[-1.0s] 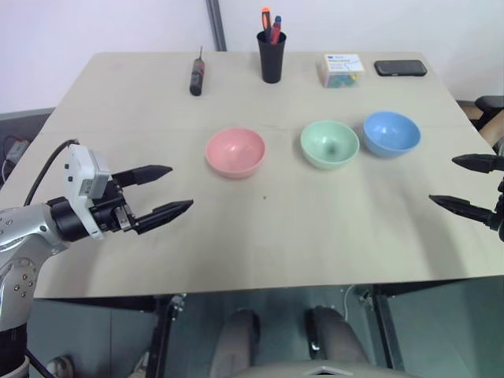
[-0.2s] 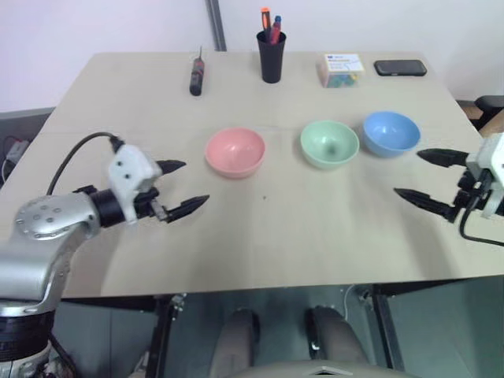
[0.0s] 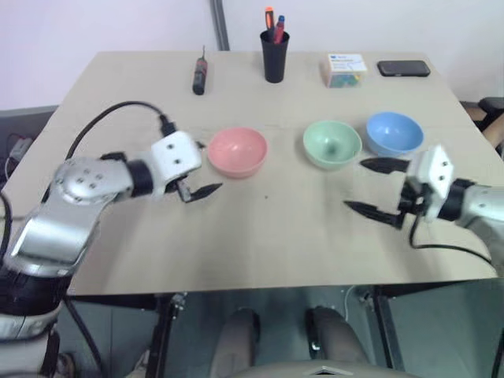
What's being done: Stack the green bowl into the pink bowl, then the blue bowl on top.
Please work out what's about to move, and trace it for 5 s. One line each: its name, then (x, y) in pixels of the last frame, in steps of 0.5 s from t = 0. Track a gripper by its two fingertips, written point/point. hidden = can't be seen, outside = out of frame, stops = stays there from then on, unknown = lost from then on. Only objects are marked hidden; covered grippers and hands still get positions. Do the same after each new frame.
pink bowl: (237, 153) (245, 154) (267, 168) (295, 195) (287, 195) stops
green bowl: (332, 145) (335, 144) (335, 144) (334, 144) (328, 144) (335, 144) (340, 128) (288, 190) stops
blue bowl: (395, 134) (398, 135) (398, 135) (397, 134) (390, 133) (393, 134) (395, 134) (393, 134) (390, 133) (387, 132) (363, 117)
left gripper: (206, 146)/(224, 183) (239, 166)/(244, 187) (263, 181)/(266, 198) (282, 198)/(278, 224) (243, 154)/(254, 195) (202, 176)/(220, 214) (204, 176)/(220, 218) (199, 172)/(213, 214) (211, 163)/(224, 208) (223, 154)/(236, 202) (218, 158)/(233, 202)
right gripper: (359, 163)/(343, 202) (339, 174)/(322, 212) (355, 182)/(335, 219) (366, 180)/(345, 216) (367, 149)/(351, 184) (329, 161)/(328, 174) (339, 156)/(328, 167) (291, 188)/(289, 209) (330, 163)/(325, 179) (369, 138)/(361, 148) (352, 135)/(341, 143)

